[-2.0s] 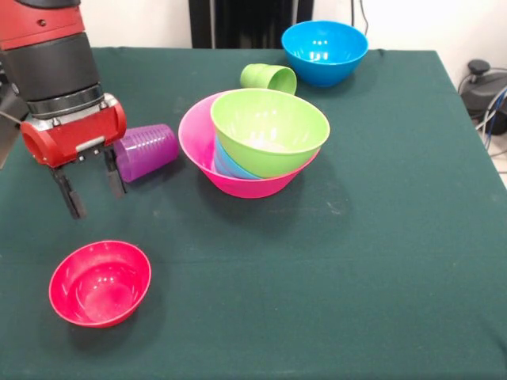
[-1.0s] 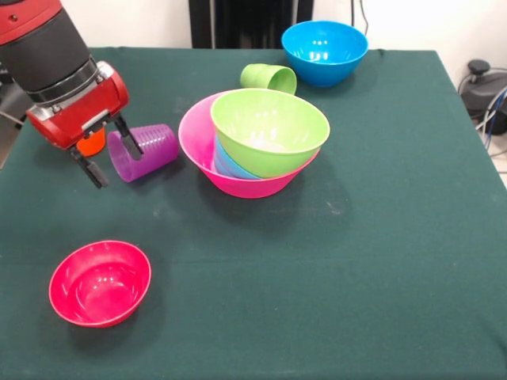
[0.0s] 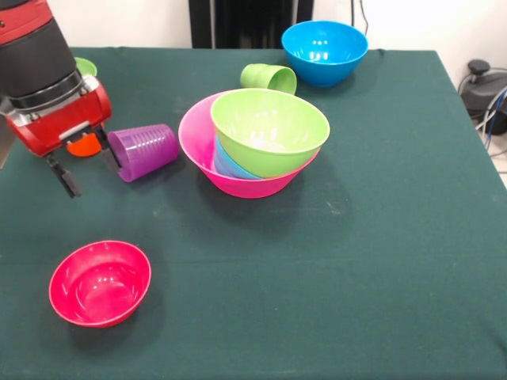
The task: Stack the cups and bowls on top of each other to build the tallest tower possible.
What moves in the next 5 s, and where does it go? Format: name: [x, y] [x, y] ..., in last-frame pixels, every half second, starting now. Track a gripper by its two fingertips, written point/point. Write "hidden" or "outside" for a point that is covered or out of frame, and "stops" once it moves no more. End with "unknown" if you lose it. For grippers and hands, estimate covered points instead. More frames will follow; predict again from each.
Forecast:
gripper: [119, 172]/[90, 190] [92, 162]/[60, 179] [69, 154]/[33, 168] [99, 125]/[65, 136] [125, 76]/[94, 84] [123, 64]/[93, 71] [146, 69]/[116, 77] [92, 46]/[57, 49] outside outside [80, 21]/[45, 38]

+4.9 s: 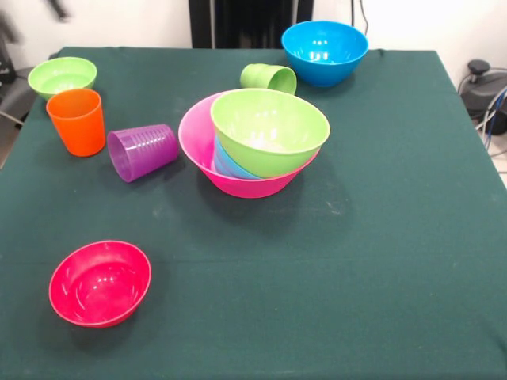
gripper: [55, 19]/[16, 34] [149, 37]/[124, 59] [156, 47]/[134, 69] [155, 52]/[133, 73] [89, 109]/[58, 123] outside outside [41, 221]/outside [93, 214]/[57, 211] [62, 221]/[29, 216] [59, 239]/[29, 234]

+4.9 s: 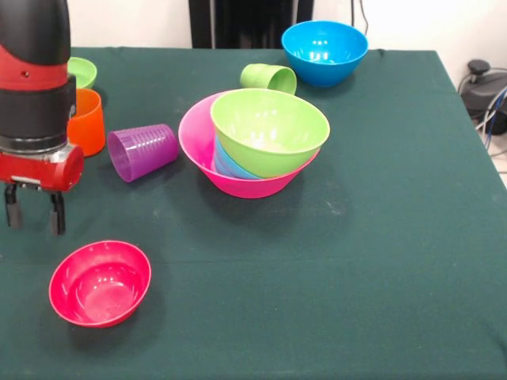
small red-pink bowl: [100, 283] [100, 283] [100, 283] [100, 283] [100, 283] [100, 283] [101, 283] [107, 284] [91, 287] [82, 291] [83, 291]
gripper: [55, 234]/[24, 229] [69, 249]/[40, 244] [72, 244]/[43, 239] [51, 227]/[20, 222] [37, 226]/[4, 220] [60, 270]/[27, 261] [89, 294]/[60, 281] [75, 304]/[48, 290] [59, 300]/[35, 286] [49, 306]/[25, 291] [43, 305]/[18, 290]

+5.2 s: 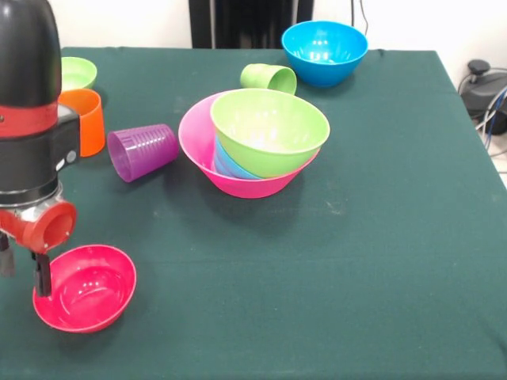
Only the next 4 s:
small red-pink bowl: [84, 289] [84, 289] [84, 289] [87, 287] [92, 284] stops
gripper: [39, 293]/[12, 278] [38, 286]/[7, 271] [44, 297]/[14, 282] [63, 309]/[37, 295] [72, 312]/[45, 299] [76, 314]/[49, 301] [72, 315]/[46, 302] [60, 314]/[34, 301] [52, 300]/[28, 287]

